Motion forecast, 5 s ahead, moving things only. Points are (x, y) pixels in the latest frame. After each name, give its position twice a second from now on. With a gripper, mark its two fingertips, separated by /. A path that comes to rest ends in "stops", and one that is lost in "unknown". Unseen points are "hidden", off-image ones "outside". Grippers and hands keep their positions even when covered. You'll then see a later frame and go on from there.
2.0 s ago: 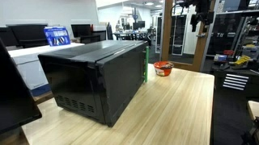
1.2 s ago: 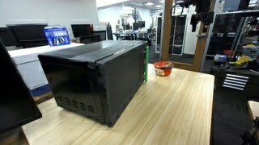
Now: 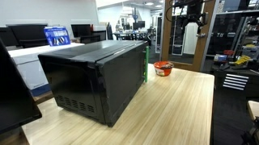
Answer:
black two-finger robot gripper: (183, 34)/(198, 34) (180, 34)/(198, 36) (181, 36)/(198, 37) (183, 38)/(199, 38) (178, 41)/(189, 40) (173, 43)/(178, 41) (170, 44)/(173, 42) (163, 47)/(166, 45) (156, 51)/(159, 49) (159, 59)/(161, 55) (162, 62)/(164, 57)

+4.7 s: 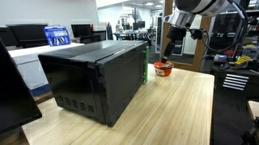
black two-finger robot gripper: (163, 63)/(165, 58) (161, 60)/(163, 56) (160, 58)/(161, 54) (165, 58)/(165, 53) (167, 57)/(166, 52) (166, 58)/(164, 51) (164, 58)/(162, 51) (161, 58)/(161, 53) (157, 58)/(157, 55) (151, 59)/(153, 57) (146, 62)/(148, 59)

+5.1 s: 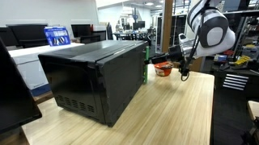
black two-finger robot gripper: (145, 62)/(147, 60) (145, 62)/(147, 60) (145, 61)/(147, 60) (148, 61)/(149, 59) (156, 57)/(157, 55) (164, 54)/(164, 51) (166, 54)/(166, 49) (167, 53)/(168, 48) (168, 53)/(169, 48) (168, 52)/(169, 47) (166, 49)/(168, 45)

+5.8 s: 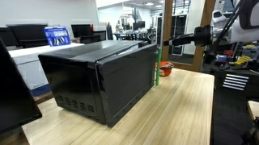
black two-finger robot gripper: (164, 43)/(166, 42) (165, 48)/(166, 44) (167, 50)/(167, 45) (177, 43)/(169, 38) (190, 32)/(173, 29) (207, 23)/(181, 22) (215, 28)/(186, 30) (201, 31)/(177, 32) (185, 36)/(164, 33) (171, 42)/(153, 33) (178, 42)/(158, 35)

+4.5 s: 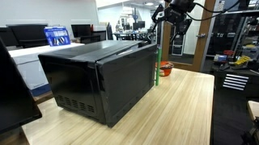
black two-finger robot gripper: (170, 42)/(152, 33) (178, 42)/(157, 35) (178, 38)/(158, 35) (173, 42)/(160, 39) (169, 45)/(160, 46) (166, 44)/(160, 46) (163, 42)/(158, 44) (160, 43)/(154, 41) (158, 44)/(151, 41) (157, 45)/(150, 43) (149, 46)/(142, 43)

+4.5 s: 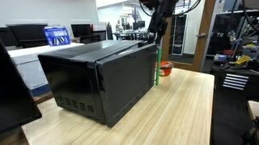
black microwave door with green handle: (128, 79) (128, 79) (129, 80) (132, 82) (138, 84) (145, 87) (147, 87) stops
black two-finger robot gripper: (157, 45)/(150, 43) (149, 46)/(141, 43) (145, 48)/(137, 45) (153, 49)/(145, 47) (162, 49)/(156, 41) (188, 52)/(200, 42) (188, 36)/(197, 21) (173, 29)/(171, 15) (158, 35)/(149, 25) (157, 44)/(147, 41) (159, 53)/(153, 53)

